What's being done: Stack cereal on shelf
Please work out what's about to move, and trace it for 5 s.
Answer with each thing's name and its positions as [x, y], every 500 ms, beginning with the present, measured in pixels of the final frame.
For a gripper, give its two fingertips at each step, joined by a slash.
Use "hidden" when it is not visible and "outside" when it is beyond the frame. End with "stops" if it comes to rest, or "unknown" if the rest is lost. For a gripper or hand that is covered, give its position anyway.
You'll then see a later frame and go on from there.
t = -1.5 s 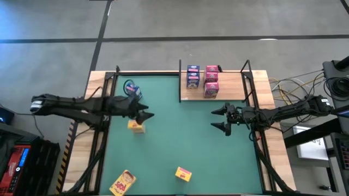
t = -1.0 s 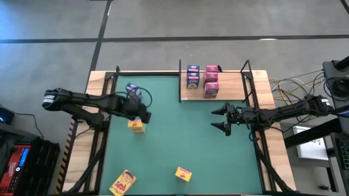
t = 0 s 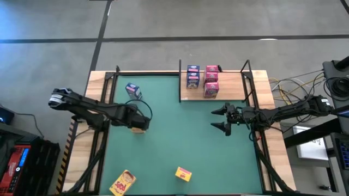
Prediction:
yellow cereal box: [137, 127] [141, 127] [145, 127] [155, 123] [166, 119] [174, 115] [178, 114] stops
robot's left gripper: [129, 122]/[143, 123] [131, 124]/[143, 125] [140, 125]/[149, 126] [150, 119]/[159, 122] [159, 113]/[167, 118] [166, 109]/[173, 116] [171, 108]/[178, 115] [174, 108]/[181, 116] [175, 109]/[183, 118] [174, 107]/[183, 117] [162, 104]/[173, 114]

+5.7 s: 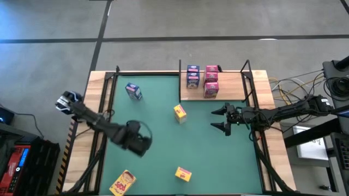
yellow cereal box: [123, 183] [123, 183] [123, 183] [123, 183] [123, 183] [123, 183] [123, 183] [123, 183] [124, 182] [128, 179] [126, 177]
robot's left gripper: [132, 137]/[145, 141] [116, 158]/[131, 161] [112, 168]/[127, 173] [114, 168]/[126, 176] [113, 175]/[123, 186] [112, 182]/[121, 194] [114, 185]/outside [115, 184]/[124, 195] [117, 186]/[124, 194] [123, 182]/[130, 189] [118, 183]/[128, 186]

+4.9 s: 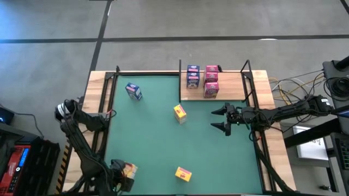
yellow cereal box: [126, 176] [126, 180] [126, 181] [128, 175] [128, 172] [127, 169] [127, 167] [128, 165] [129, 163] stops
robot's left gripper: [119, 183]/[129, 186] [120, 186]/[130, 188] [120, 189]/[131, 192] [121, 181]/[132, 183] [118, 177]/[130, 175] [119, 174]/[131, 171] [121, 174]/[133, 171] [120, 174]/[134, 171] [122, 171]/[137, 166] stops

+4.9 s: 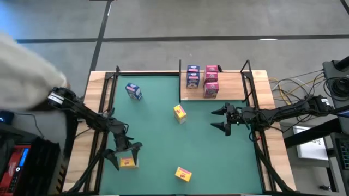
robot's left gripper: [120, 171]/[136, 165] [120, 172]/[136, 167] [127, 168]/[141, 166] [139, 147]/[147, 153] [151, 120]/[157, 132] [153, 115]/[159, 128] [154, 120]/[160, 134] [157, 123]/[163, 137] [156, 120]/[164, 134] [157, 119]/[165, 133] [155, 122]/[162, 136]
robot's right gripper: [211, 124]/[211, 113] [211, 124]/[211, 113] [211, 124]/[211, 113] [211, 124]/[211, 113] [211, 124]/[211, 113] [211, 124]/[211, 113] [211, 124]/[211, 113] [211, 124]/[211, 113] [211, 118]/[211, 111] [206, 111]/[212, 104] [192, 111]/[199, 105]

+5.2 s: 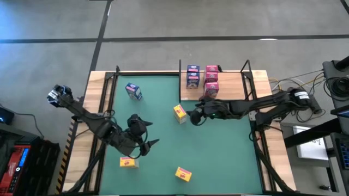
yellow cereal box: [180, 114] [180, 114] [180, 114] [182, 114] [190, 113] [207, 113] [219, 112] [223, 112] [220, 114] [214, 115] [214, 116]
robot's left gripper: [153, 124]/[159, 139] [150, 130]/[155, 145] [149, 131]/[154, 147] [149, 130]/[153, 146] [148, 130]/[152, 146] [148, 129]/[153, 145] [148, 127]/[153, 143] [148, 125]/[153, 140] stops
robot's right gripper: [187, 112]/[195, 105] [178, 114]/[187, 105] [176, 116]/[184, 107] [178, 114]/[184, 108] [188, 115]/[192, 110] [206, 115]/[209, 110] [219, 111]/[223, 105] [222, 114]/[225, 109] [219, 117]/[221, 112] [212, 117]/[214, 111] [213, 118]/[215, 113]

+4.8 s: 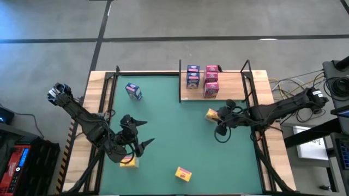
robot's left gripper: [147, 122]/[154, 138] [147, 122]/[154, 138] [141, 114]/[149, 129] [126, 102]/[134, 113] [124, 102]/[130, 109] [126, 107]/[132, 114] [127, 122]/[132, 130] [127, 122]/[132, 130] [131, 139]/[118, 154] [127, 144]/[113, 157] [127, 149]/[112, 162]
robot's right gripper: [212, 118]/[214, 113] [212, 118]/[216, 112] [210, 118]/[216, 109] [210, 117]/[217, 110] [209, 116]/[217, 110] [206, 116]/[213, 110] stops

